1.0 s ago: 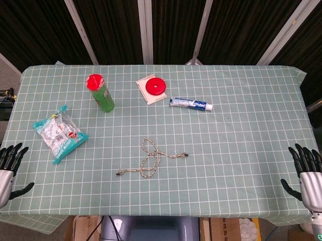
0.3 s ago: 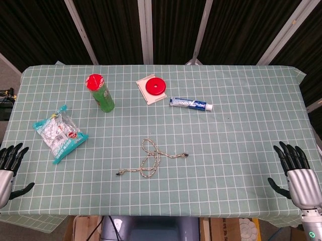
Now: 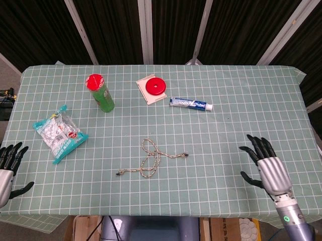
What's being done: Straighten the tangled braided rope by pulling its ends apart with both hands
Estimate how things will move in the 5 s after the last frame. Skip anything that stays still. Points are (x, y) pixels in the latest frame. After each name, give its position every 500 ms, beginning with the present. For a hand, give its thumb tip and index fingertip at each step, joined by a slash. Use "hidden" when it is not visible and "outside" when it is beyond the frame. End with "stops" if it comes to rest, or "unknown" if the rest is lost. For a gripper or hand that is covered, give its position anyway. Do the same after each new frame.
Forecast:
braided rope: (151, 159) (151, 159) (151, 159) (151, 159) (152, 159) (152, 160) (152, 159) (154, 159) (156, 159) stops
left robot hand: (33, 183)/(28, 147) (34, 182)/(29, 147) (35, 182)/(31, 147) (36, 182)/(32, 147) (36, 182)/(33, 147) (38, 182)/(36, 147) (59, 177)/(62, 149) (94, 175)/(98, 159) (116, 175)/(118, 165) (122, 174)/(124, 167) (124, 174)/(125, 170)
right robot hand: (242, 172)/(240, 148) (197, 165)/(194, 153) (184, 161)/(183, 151) (180, 161)/(179, 152) (180, 159)/(179, 153) (180, 159)/(180, 155) (182, 158)/(182, 155) (188, 156)/(188, 153) (192, 156)/(192, 153) (194, 156)/(195, 152) (196, 155)/(196, 152)

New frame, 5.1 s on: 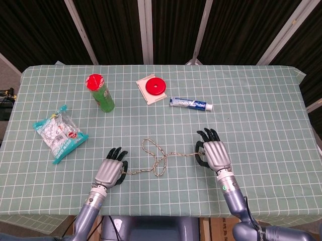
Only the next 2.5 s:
braided rope: (159, 159) (161, 156) (167, 148) (164, 156) (165, 153) (170, 154)
left robot hand: (125, 174)/(125, 171) (115, 169)/(116, 166) (90, 158)/(90, 154) (64, 160)/(64, 156) (63, 160)/(63, 157) (70, 160)/(70, 157)
right robot hand: (196, 155)/(197, 152) (206, 152)/(206, 149) (240, 144)/(240, 140) (262, 147)/(263, 144) (266, 151)/(267, 148) (267, 153)/(268, 150)

